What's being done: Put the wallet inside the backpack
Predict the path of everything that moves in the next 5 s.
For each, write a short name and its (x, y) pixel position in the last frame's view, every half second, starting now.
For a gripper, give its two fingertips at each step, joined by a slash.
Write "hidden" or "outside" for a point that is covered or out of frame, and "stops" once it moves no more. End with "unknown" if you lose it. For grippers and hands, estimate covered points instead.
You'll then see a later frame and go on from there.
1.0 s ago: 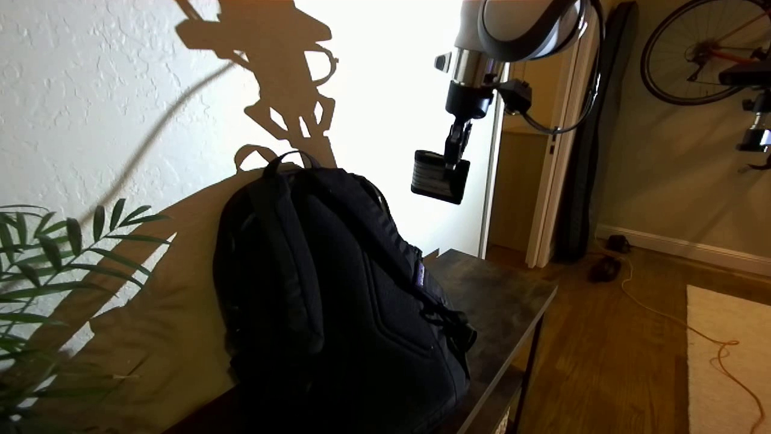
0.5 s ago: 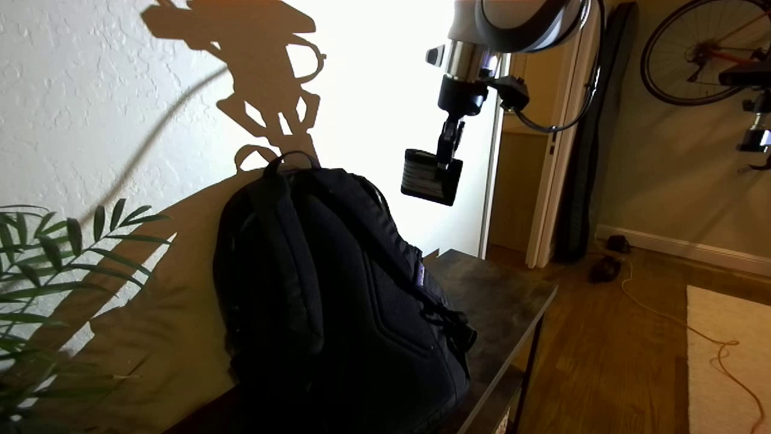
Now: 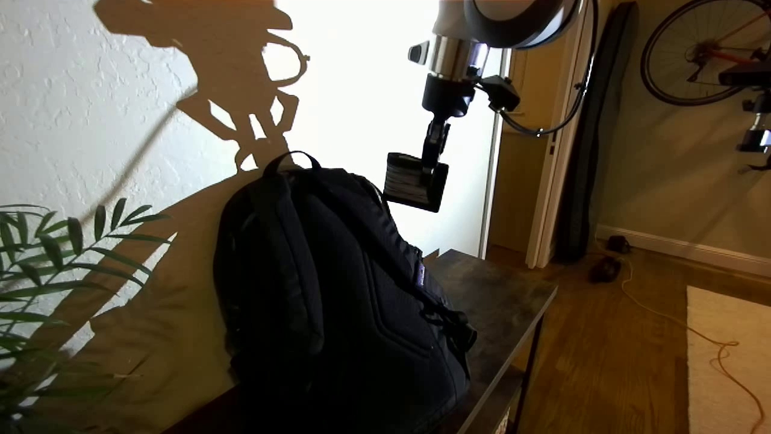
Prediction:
black wallet with cards: (416, 182) (406, 184) (394, 189) (383, 191) (372, 193) (359, 195) (349, 199) (348, 210) (348, 214) hidden hidden
black backpack: (337, 312) (337, 312) (336, 313) (335, 313) (334, 313) (332, 314) (328, 317) (325, 319) (325, 321) (317, 324) (308, 327)
gripper: (426, 178)/(425, 182) (418, 180)/(416, 184) (405, 186)/(403, 190) (397, 178)/(395, 182) (389, 181)/(386, 184) (370, 195)/(368, 199) (360, 200)/(358, 204) (366, 212)/(360, 221) (370, 211)/(360, 225) (358, 228)/(355, 234) (346, 232)/(346, 234)

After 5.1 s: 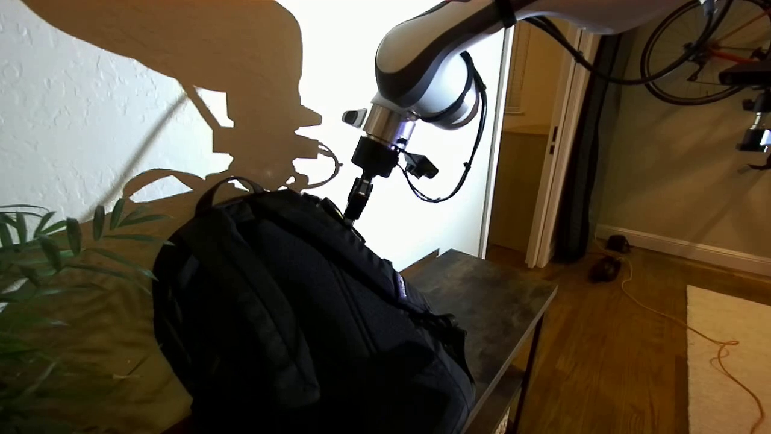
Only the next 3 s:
black backpack: (307, 328) (299, 329) (293, 331) (292, 337) (289, 346) stops
gripper: (344, 232)/(343, 234) (330, 231)/(331, 234) (318, 251)/(320, 255) (318, 244)/(329, 256) (341, 201)/(345, 212) (375, 179)/(366, 184) (420, 201)/(406, 210)

